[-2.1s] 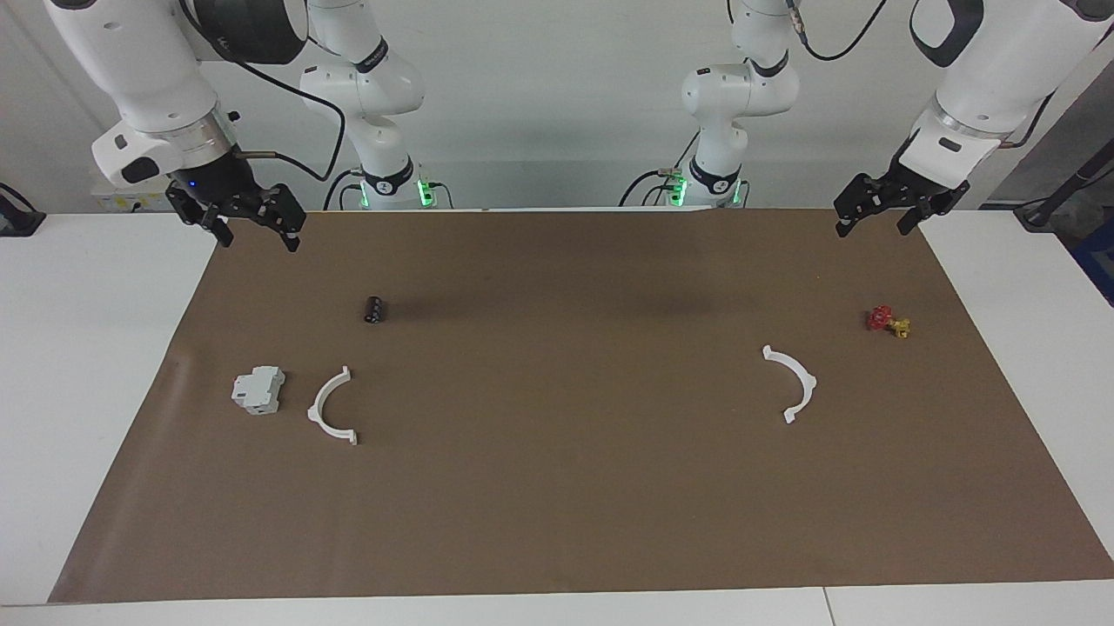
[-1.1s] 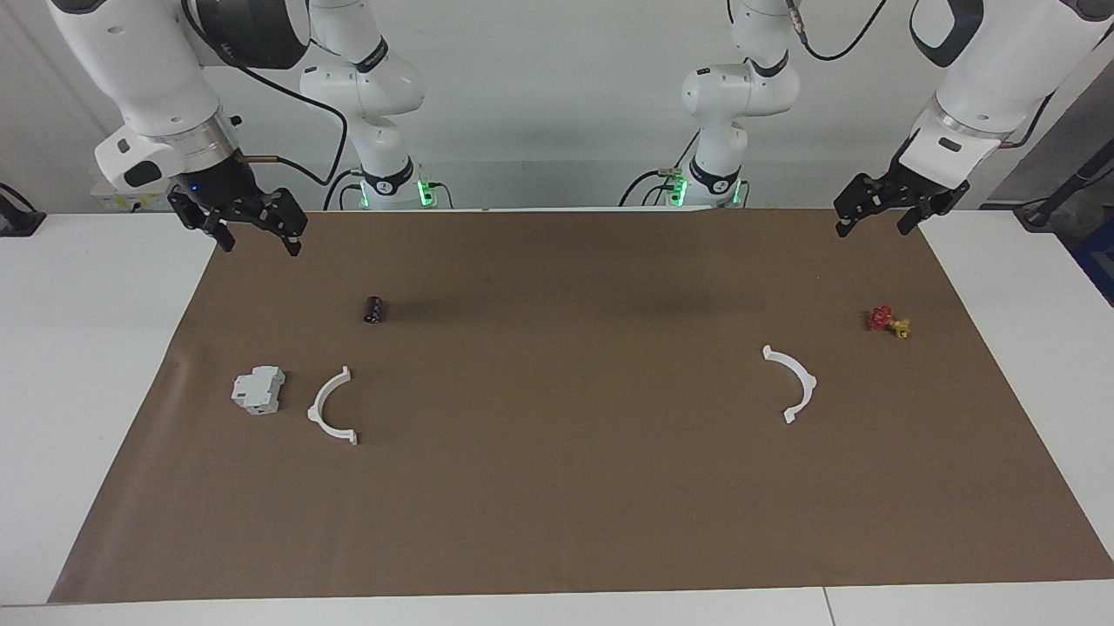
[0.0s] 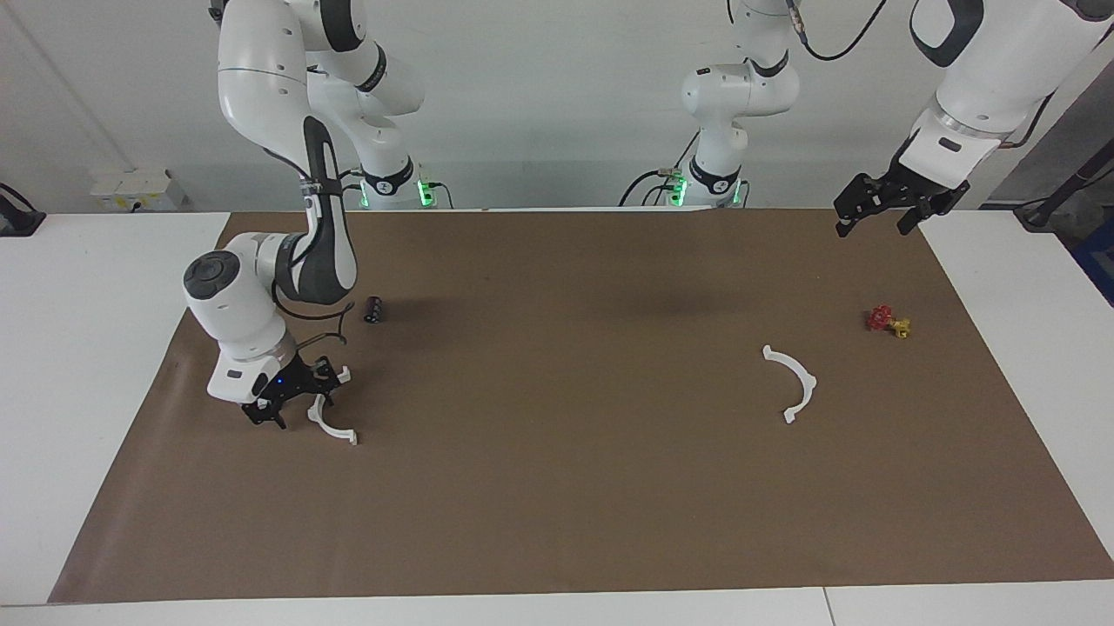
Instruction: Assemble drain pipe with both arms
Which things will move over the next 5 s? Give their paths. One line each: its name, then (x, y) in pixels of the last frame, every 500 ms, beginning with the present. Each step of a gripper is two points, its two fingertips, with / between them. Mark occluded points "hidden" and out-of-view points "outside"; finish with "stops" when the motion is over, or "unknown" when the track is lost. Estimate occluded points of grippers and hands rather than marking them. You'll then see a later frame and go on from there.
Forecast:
white half-ring pipe clamp: (331, 405) (332, 402) (362, 395) (482, 374) (541, 364) (558, 363) stops
robot's left gripper: (848, 230)/(905, 226) (848, 230)/(905, 226) (848, 230)/(905, 226) (848, 230)/(905, 226) (846, 230)/(903, 227) (844, 226)/(902, 223) (844, 225)/(902, 222) (849, 250)/(907, 245) (821, 310)/(871, 302) (801, 366)/(843, 355) (789, 372)/(829, 361)
robot's right gripper: (283, 424)/(327, 404) (309, 423)/(320, 418) (338, 412)/(350, 408) (473, 379)/(484, 377) (526, 367)/(537, 366) (540, 366)/(551, 366) (540, 367)/(555, 366) (511, 356)/(560, 353) (367, 320)/(424, 324) (261, 285)/(317, 290) (216, 264)/(273, 268)

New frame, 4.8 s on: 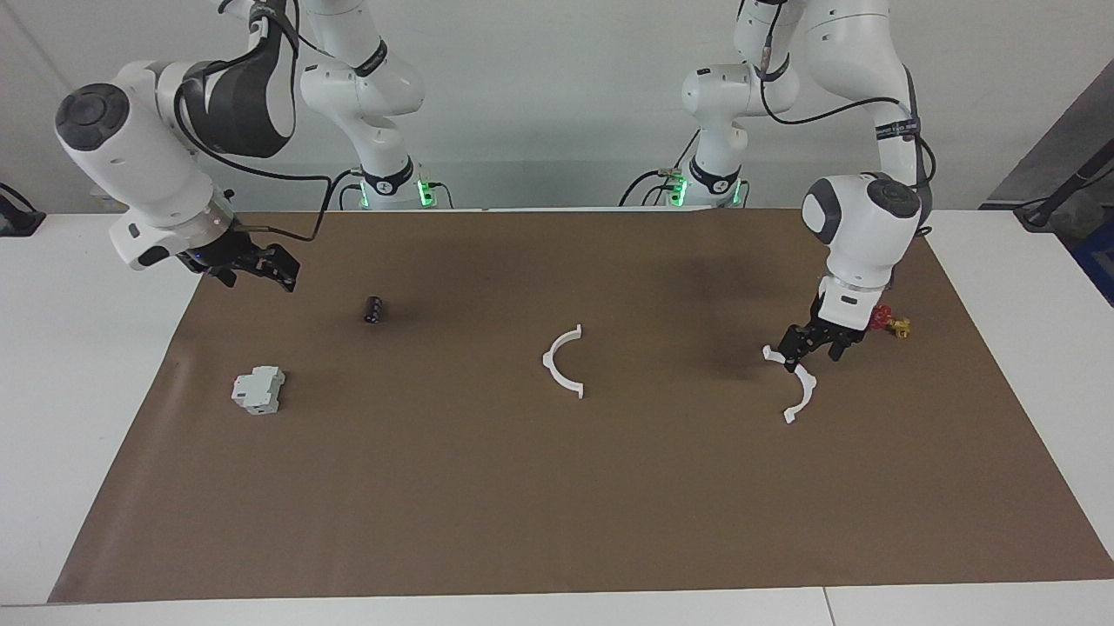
white half-ring pipe clamp: (794, 383) (794, 383) (792, 383) (758, 378) (692, 368) (632, 371) (625, 371) (611, 362) (605, 362) stops
robot's left gripper: (794, 370)/(834, 358) (782, 381)/(822, 370) (790, 383)/(812, 377) (803, 375)/(812, 373) (703, 365)/(712, 361) (644, 371)/(652, 368) (630, 367)/(639, 364) (618, 356)/(627, 354) (612, 356)/(621, 353) stops
robot's right gripper: (224, 277)/(279, 282) (202, 224)/(265, 228) (224, 234)/(289, 236) stops

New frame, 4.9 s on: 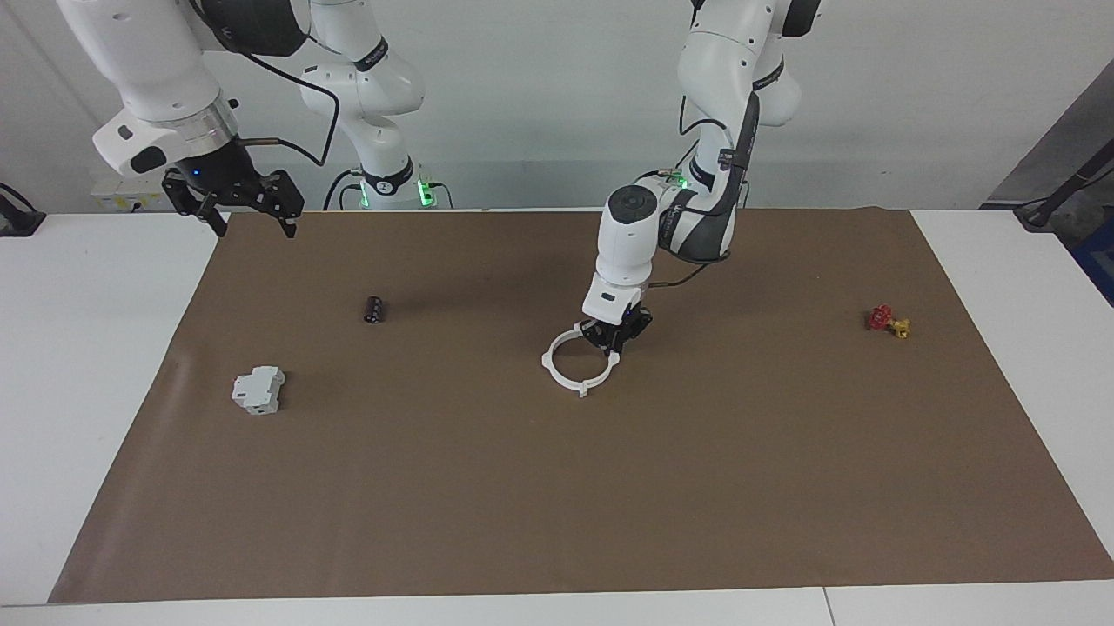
robot's left gripper: (607, 355)/(616, 352) (598, 356)/(627, 348) (650, 333)/(696, 320) (828, 268)/(885, 257) (836, 255)/(894, 246) (829, 222)/(885, 213) (822, 228)/(877, 226) (823, 241)/(878, 234) (826, 243)/(880, 236) (833, 248)/(888, 241) (832, 251)/(888, 244)

